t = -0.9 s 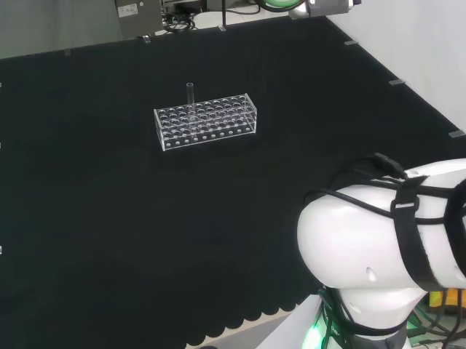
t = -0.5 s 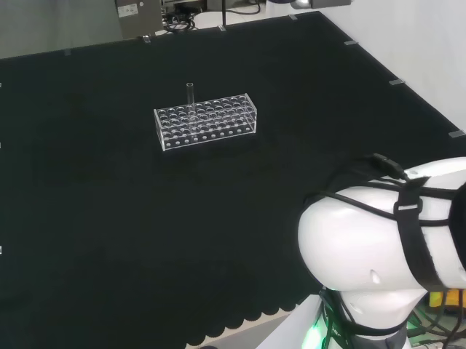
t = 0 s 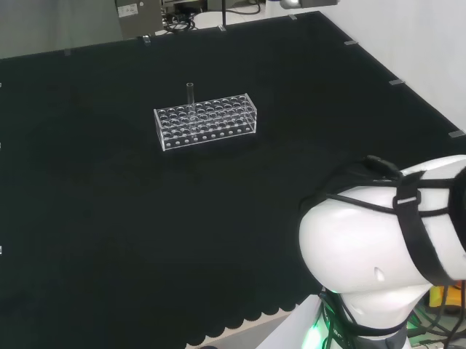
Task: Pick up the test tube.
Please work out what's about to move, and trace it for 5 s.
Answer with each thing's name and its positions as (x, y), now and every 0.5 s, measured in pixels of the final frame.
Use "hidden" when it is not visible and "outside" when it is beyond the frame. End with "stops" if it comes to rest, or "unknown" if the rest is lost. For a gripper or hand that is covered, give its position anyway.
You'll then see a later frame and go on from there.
robot's hand: outside outside outside (196, 17) (194, 44) (194, 61) (186, 77) (181, 90) (181, 99) stops

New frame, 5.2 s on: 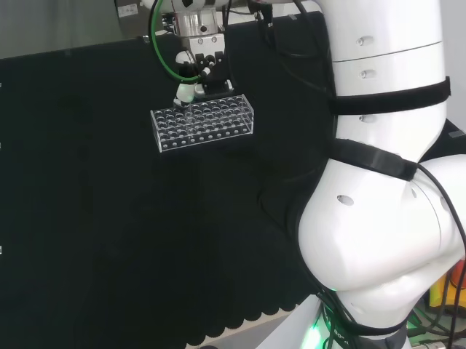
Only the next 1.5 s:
robot's hand: (178, 101) (176, 101) (172, 90) (170, 83)

